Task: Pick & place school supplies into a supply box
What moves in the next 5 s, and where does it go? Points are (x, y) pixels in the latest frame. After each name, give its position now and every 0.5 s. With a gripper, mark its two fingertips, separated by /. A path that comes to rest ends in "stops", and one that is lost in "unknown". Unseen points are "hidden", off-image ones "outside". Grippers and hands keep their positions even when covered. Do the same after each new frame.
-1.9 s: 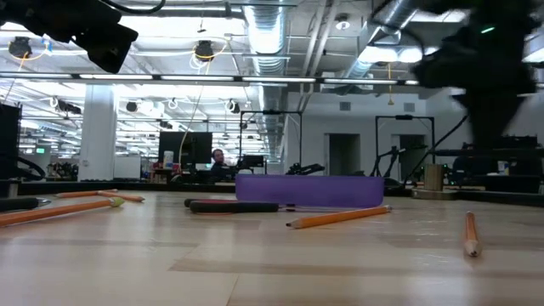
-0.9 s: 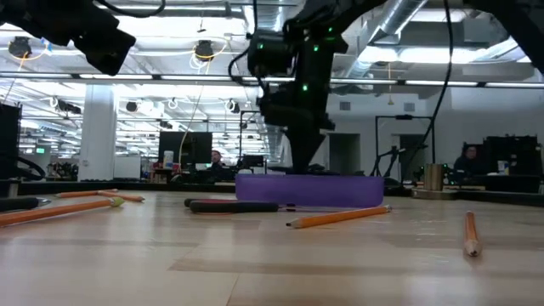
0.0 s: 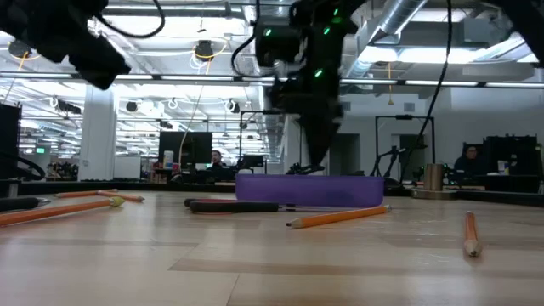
orange pencil: (121, 196) (121, 196) (121, 196) (121, 196) (121, 196) (121, 196) (120, 196) (126, 193) (172, 172) (234, 116) (295, 102)
orange pencil: (86, 194) (86, 194) (86, 194) (86, 194) (86, 194) (86, 194) (78, 194) (44, 193) stops
robot's left gripper: (129, 69)/(117, 59) (127, 98)/(123, 96) (142, 125)/(133, 126) (142, 161)/(129, 161) (129, 190)/(114, 190) (127, 207)/(112, 209) (126, 206)/(122, 206) (129, 204)/(127, 204) (178, 172)/(177, 172) (245, 105)/(244, 106) (308, 93)/(308, 94)
robot's right gripper: (315, 163)/(319, 160) (353, 89)/(355, 89) (434, 96)/(432, 97) (471, 103)/(462, 104) (484, 97)/(473, 99) (481, 95)/(471, 98) stops

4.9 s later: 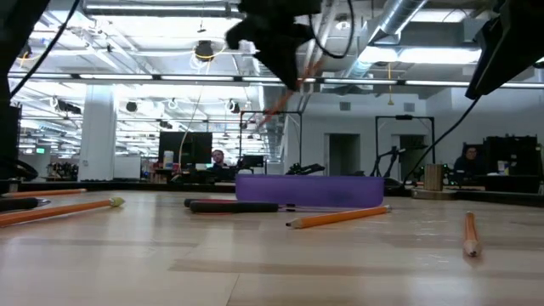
orange pencil: (291, 94) (314, 134) (309, 145) hidden hidden hidden hidden hidden hidden hidden hidden
robot's left gripper: (297, 89)/(297, 89) (325, 128)/(325, 128) (317, 141)/(317, 141) (317, 140)/(311, 141) (305, 58)/(301, 48) (260, 23)/(255, 10) (186, 32)/(177, 18) (164, 39)/(154, 26) stops
robot's right gripper: (481, 93)/(470, 97) (483, 93)/(472, 97) (487, 94)/(476, 99) (487, 94)/(475, 98) (495, 94)/(483, 100) (541, 73)/(519, 92) outside/(542, 104) outside outside outside outside

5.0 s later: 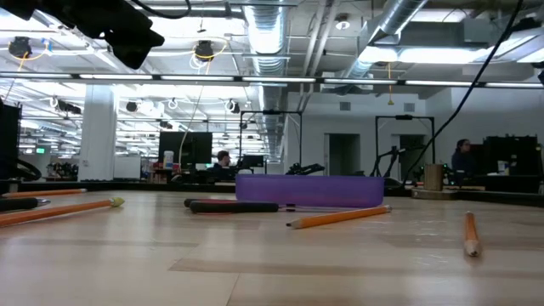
black pen: hidden hidden hidden hidden (474, 129) (399, 132) (342, 134) hidden hidden hidden hidden
robot's left gripper: (163, 39)/(153, 26) (163, 41)/(152, 27) (161, 44)/(151, 30) (161, 43)/(151, 30) (161, 43)/(150, 30) (156, 51)/(145, 38) (154, 54)/(143, 41) stops
robot's right gripper: outside outside outside outside (509, 142)/(506, 143) (360, 119)/(359, 120) (317, 141)/(317, 141) (305, 169)/(305, 169) (305, 171)/(305, 172) (329, 160)/(329, 162) (369, 119)/(366, 123)

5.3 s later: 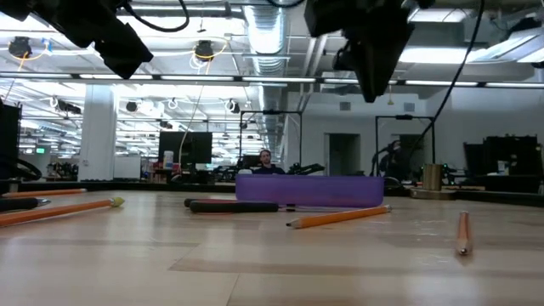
orange pencil: (463, 233) (463, 233) (463, 233) (463, 233) (465, 232) (462, 229) (456, 226) (450, 224) (410, 176) (353, 150) (295, 173)
robot's right gripper: (381, 94)/(373, 100) (440, 117)/(420, 122) (484, 158)/(454, 159) (466, 173)/(438, 173) (473, 218)/(443, 214) (484, 234)/(453, 230) (474, 247)/(453, 243) (455, 233)/(454, 233) (441, 174)/(441, 174) (345, 138)/(345, 138) (299, 154)/(299, 154)

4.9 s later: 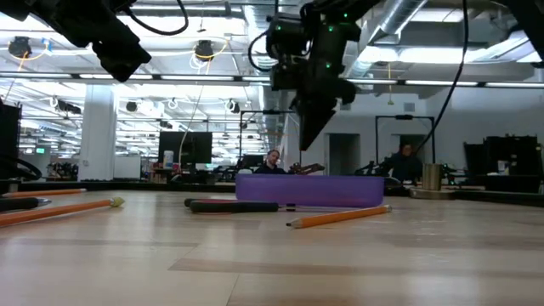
orange pencil: (297, 170) (292, 180) stops
robot's right gripper: (303, 148)/(303, 148) (305, 179)/(305, 179) (296, 170)/(295, 170) (331, 155)/(325, 156) (350, 148)/(338, 150) (356, 175)/(339, 175) (355, 177)/(338, 176) (308, 169)/(301, 163) (276, 155)/(273, 151) (268, 160)/(266, 158) (267, 179)/(265, 177)

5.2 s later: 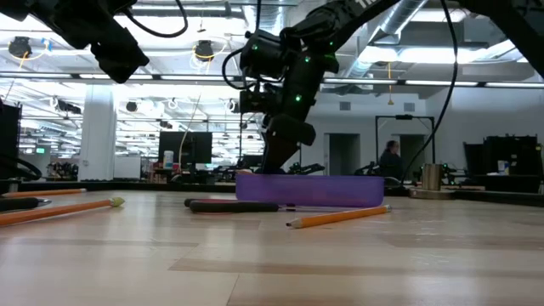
robot's right gripper: (265, 178)/(263, 175) (268, 179)/(266, 176) (274, 180)/(274, 180) (298, 186)/(298, 186) (304, 131)/(303, 132) (339, 104)/(335, 105) (360, 153)/(355, 153) (353, 155)/(346, 155) (354, 152)/(337, 153) (356, 180)/(339, 177) (363, 209)/(347, 204)

